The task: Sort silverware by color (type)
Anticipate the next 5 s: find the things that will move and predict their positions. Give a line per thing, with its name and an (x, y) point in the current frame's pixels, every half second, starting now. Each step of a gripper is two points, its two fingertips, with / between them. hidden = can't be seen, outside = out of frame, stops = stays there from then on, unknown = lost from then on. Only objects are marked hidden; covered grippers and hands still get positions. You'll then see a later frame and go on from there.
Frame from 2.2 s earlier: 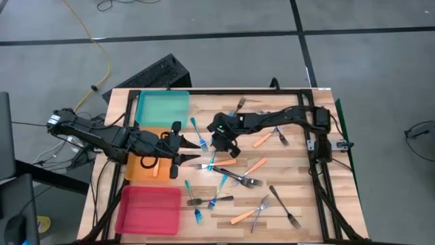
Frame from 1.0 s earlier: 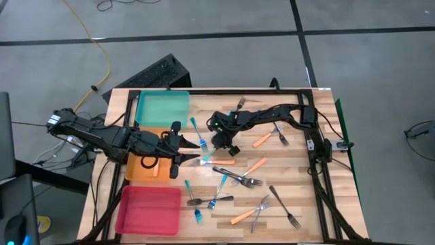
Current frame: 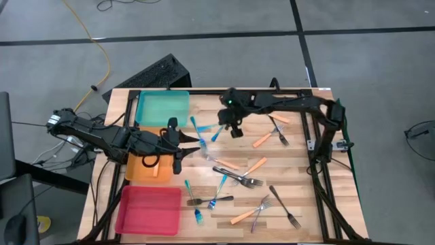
iridescent blue fork: (214, 126) (209, 116) (203, 105) (201, 111) (199, 116) (197, 119) (197, 120) (197, 121) (196, 121) (185, 121) (178, 145)
robot's left gripper: (199, 141)/(200, 147) (197, 133)/(198, 139) (187, 122)/(188, 127) (187, 119)/(189, 127) (187, 118)/(189, 126) (195, 118)/(197, 127) (198, 119)/(200, 127) (198, 122)/(198, 122) (198, 120)/(198, 120) (188, 117)/(188, 117) (183, 147)/(183, 147)
robot's right gripper: (219, 124)/(219, 124) (221, 102)/(221, 102) (208, 108)/(208, 107) (197, 120)/(197, 119) (196, 119)/(196, 118) (196, 121)/(195, 119) (196, 122)/(196, 121) (196, 123)/(196, 121) (198, 129)/(196, 119) (213, 130)/(211, 118) (231, 125)/(230, 114)

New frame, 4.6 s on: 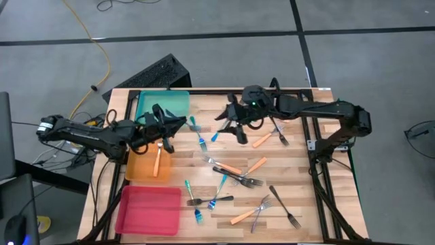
iridescent blue fork: (183, 121) (177, 151) (170, 179) (159, 195) (154, 200) stops
robot's left gripper: (186, 120)/(186, 120) (183, 155)/(183, 155) (172, 181)/(172, 181) (158, 200)/(158, 200) (154, 202)/(154, 202) (151, 202)/(151, 202) (152, 202)/(152, 202) (152, 202)/(152, 202) (155, 202)/(155, 202) stops
robot's right gripper: (219, 131)/(216, 120) (231, 123)/(230, 112) stops

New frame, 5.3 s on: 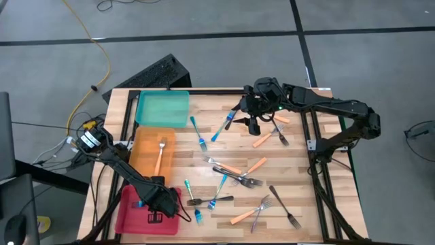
robot's left gripper: (158, 203)/(157, 204) (155, 201)/(155, 203) (167, 186)/(167, 187) (175, 137)/(176, 138) stops
robot's right gripper: (233, 122)/(232, 111) (233, 122)/(232, 111) (232, 131)/(231, 120) (215, 166)/(212, 155) (219, 169)/(217, 160) (226, 138)/(224, 128) (242, 103)/(241, 94) (269, 115)/(275, 109) (276, 132)/(283, 127) (275, 137)/(282, 132) (278, 135)/(279, 135)

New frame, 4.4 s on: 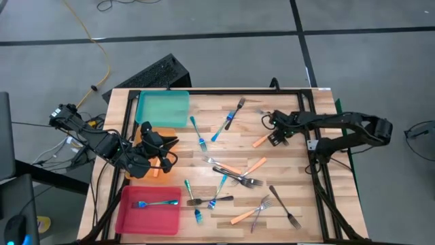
black fork: (279, 131) (272, 128) (266, 124) (251, 119) (231, 120) (211, 127) (207, 129) stops
robot's left gripper: (178, 138)/(179, 139) (178, 138)/(179, 139) (177, 135)/(178, 136) (186, 133)/(187, 136) (203, 123)/(204, 126) (203, 123)/(204, 126) (204, 126)/(204, 129) (204, 130)/(204, 134) (203, 124)/(203, 133) (211, 126)/(211, 134) (212, 130)/(212, 132)
robot's right gripper: (276, 136)/(283, 132) (277, 136)/(280, 134) (275, 134)/(275, 133) (248, 123)/(248, 122) (235, 125)/(235, 124) (212, 134)/(212, 133) (206, 134)/(206, 134) (212, 131)/(212, 130) (210, 132)/(210, 131) (207, 134)/(207, 133) (207, 135)/(207, 134)

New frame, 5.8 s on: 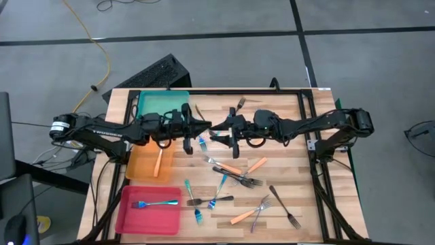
black fork: (206, 122) hidden hidden hidden hidden (162, 107) (163, 110) stops
robot's left gripper: (212, 124)/(212, 124) (201, 104)/(201, 104) (174, 87)/(174, 87) (167, 91)/(167, 91) (163, 99)/(163, 99) (160, 110)/(160, 110) (162, 112)/(162, 112) (162, 111)/(162, 111) (162, 112)/(162, 112) (164, 111)/(164, 112) (164, 109)/(165, 112)
robot's right gripper: (210, 138)/(210, 129) (226, 143)/(226, 133) (234, 151)/(233, 141) (236, 153)/(236, 144) stops

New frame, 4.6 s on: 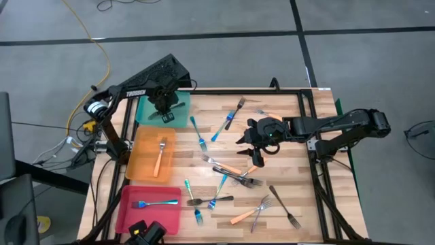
wooden-handled fork: (222, 165) (222, 165) (222, 165) (222, 165) (222, 165) (223, 164) (226, 159) (236, 140) (241, 130) stops
wooden-handled fork: (249, 171) (249, 171) (249, 171) (249, 171) (249, 171) (250, 171) (252, 166) (261, 155) (265, 150) (254, 156) (241, 151)
black fork: (235, 178) (235, 178) (235, 178) (235, 178) (235, 178) (234, 176) (235, 168) (242, 152) (246, 145) (237, 146) (232, 147)
black fork: (242, 178) (242, 178) (242, 178) (242, 178) (242, 178) (242, 177) (241, 169) (246, 154) (249, 148) (238, 153) (229, 152)
robot's left gripper: (164, 111)/(165, 112) (164, 108)/(165, 110) (174, 99)/(176, 101) (186, 98)/(186, 101) (192, 131)/(191, 135) (197, 138)/(195, 142) (197, 139)/(195, 143) (197, 137)/(196, 141) (199, 140)/(198, 144) (202, 138)/(201, 142) (204, 131)/(204, 136)
robot's right gripper: (237, 154)/(236, 144) (237, 151)/(236, 142) (238, 143)/(240, 134) (253, 167)/(253, 158) (253, 170)/(251, 162) (254, 173)/(251, 165) (254, 169)/(253, 166) (262, 157)/(262, 154) (268, 160)/(269, 157) (260, 165)/(260, 162) (242, 152)/(242, 149)

